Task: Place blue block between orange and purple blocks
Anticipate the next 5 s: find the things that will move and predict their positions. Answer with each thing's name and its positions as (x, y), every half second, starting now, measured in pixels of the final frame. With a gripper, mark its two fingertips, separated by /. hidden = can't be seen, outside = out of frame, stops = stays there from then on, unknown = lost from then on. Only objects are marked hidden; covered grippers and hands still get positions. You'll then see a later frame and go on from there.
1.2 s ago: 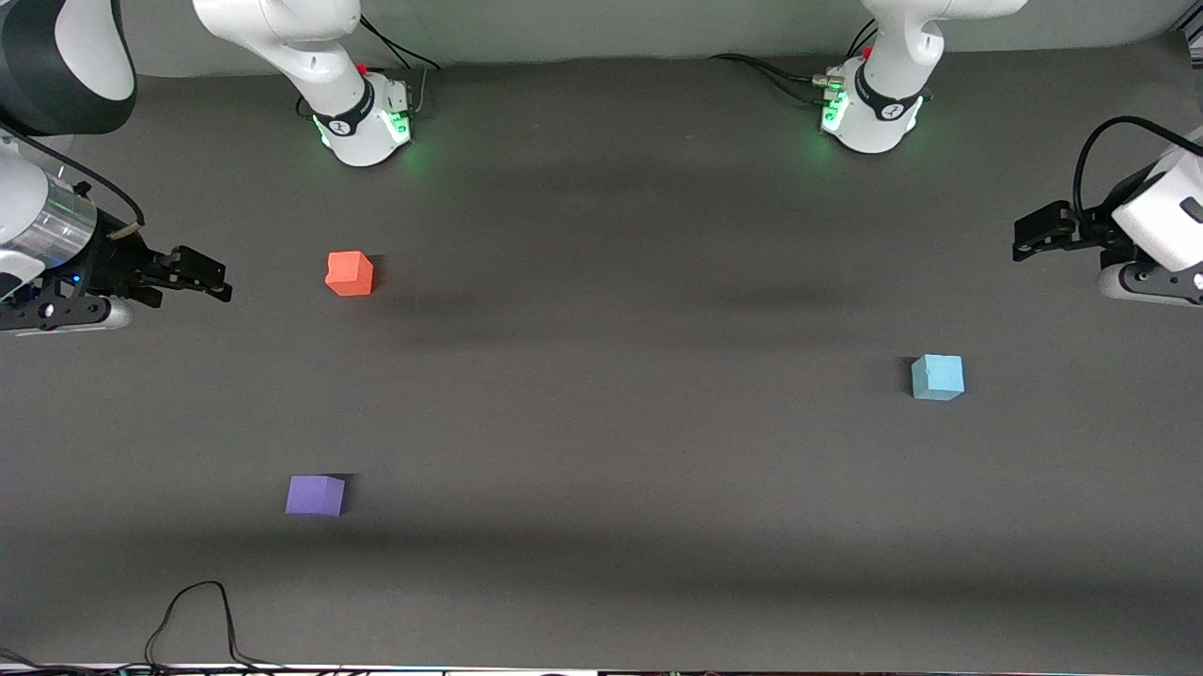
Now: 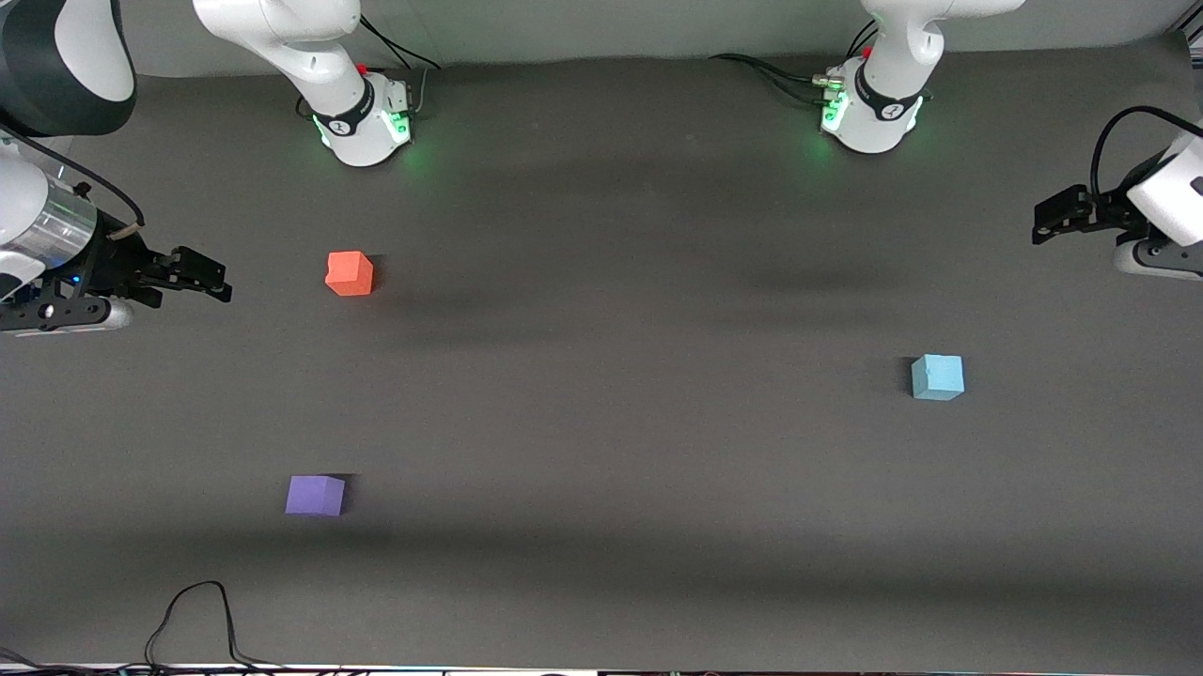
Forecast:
light blue block: (938, 377) (938, 377) (938, 377) (938, 377) (945, 381) (905, 377) (770, 353) (631, 330) (606, 327) stops
robot's left gripper: (1038, 238)/(1115, 246) (986, 305)/(1053, 313) (930, 345)/(986, 353) (908, 360)/(957, 368) (919, 371)/(950, 376) (933, 364)/(966, 367) (749, 341)/(782, 339) (602, 328)/(630, 325) (584, 320)/(623, 318) (614, 327)/(667, 324) (821, 374)/(883, 368)
robot's right gripper: (164, 301)/(227, 296) (165, 301)/(229, 296) (165, 301)/(229, 296) (165, 301)/(229, 296) (165, 301)/(229, 296) (165, 301)/(228, 296) (165, 301)/(228, 296) (170, 303)/(233, 298) (261, 339)/(318, 328) (334, 347)/(389, 331) (511, 333)/(566, 322)

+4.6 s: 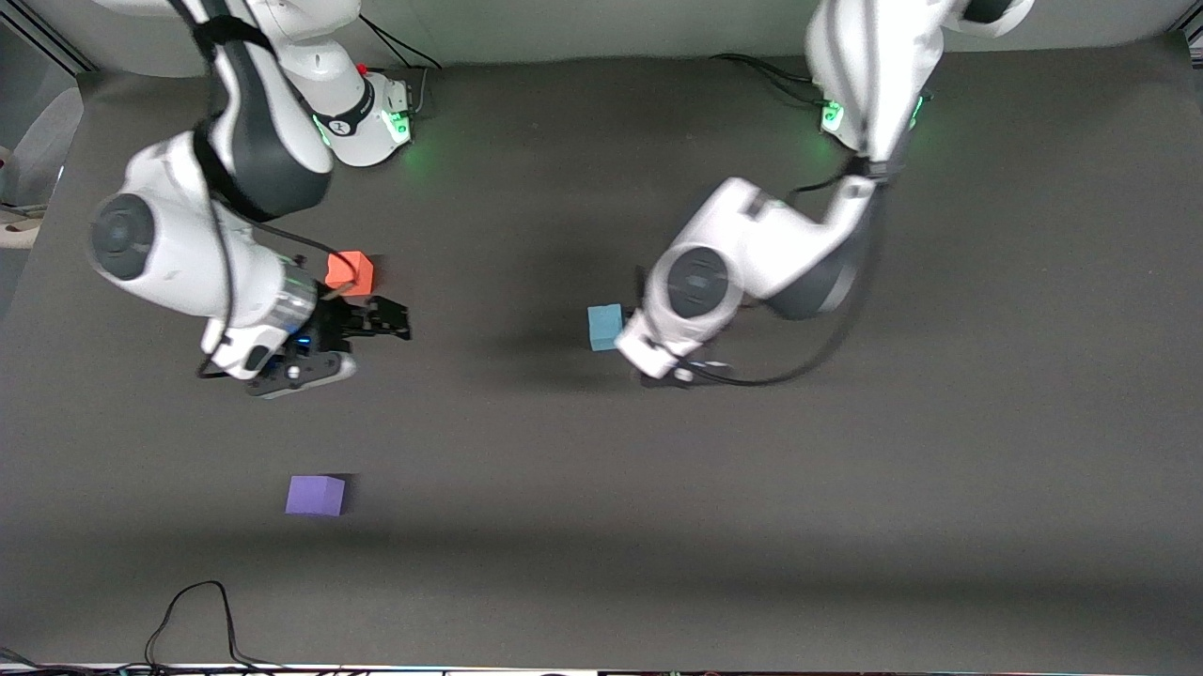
light blue block: (605, 327) (605, 327) (605, 327) (605, 327) (596, 329) (469, 357) (351, 380) (335, 371) stops
robot's left gripper: (645, 331)/(701, 328) (865, 383)/(928, 376) (1000, 349)/(1074, 347) (1035, 310)/(1117, 308) (1037, 310)/(1118, 308) (1040, 308)/(1122, 308) (1039, 293)/(1122, 294) (1035, 269)/(1119, 271) (1031, 267)/(1115, 268) (1026, 268)/(1109, 270) (1020, 266)/(1101, 269)
robot's right gripper: (353, 349)/(408, 334) (542, 329)/(597, 319) (583, 349)/(632, 341) (588, 336)/(633, 330) (587, 339)/(616, 336) (471, 369)/(504, 367) (331, 382)/(362, 381) (315, 371)/(342, 371) (325, 373)/(361, 371) (304, 379)/(351, 377) (220, 370)/(270, 361)

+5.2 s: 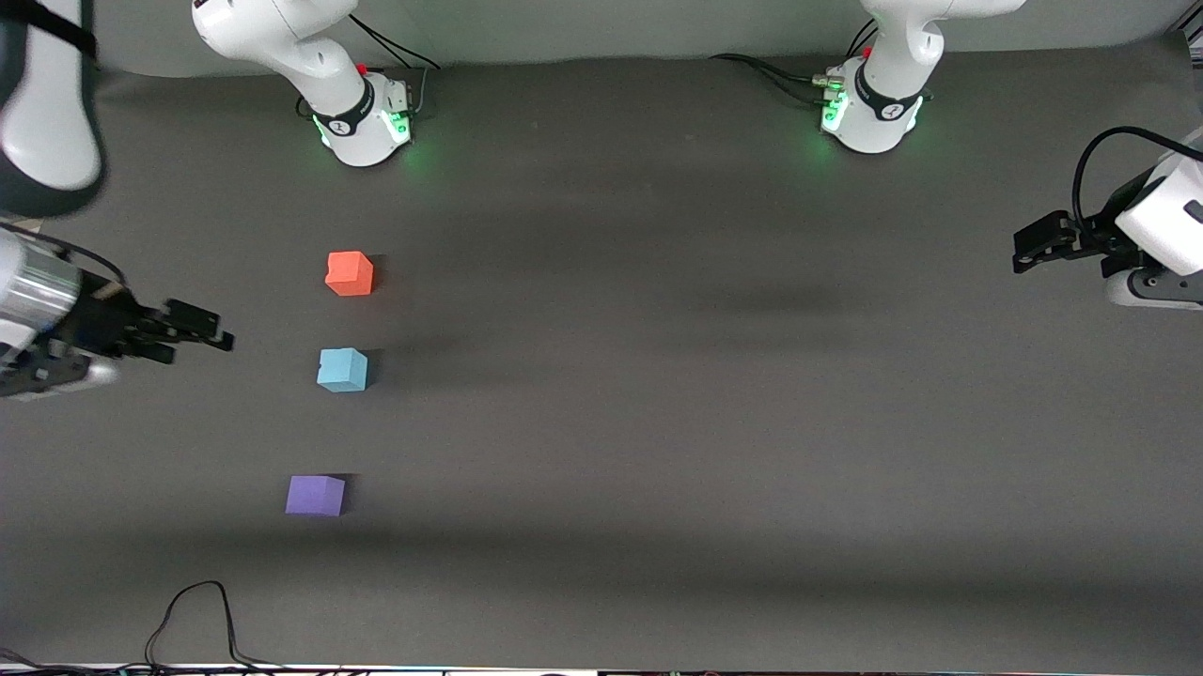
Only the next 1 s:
robot's right gripper: (172, 354)/(227, 342) (132, 320)/(196, 310) (147, 320)/(210, 311)

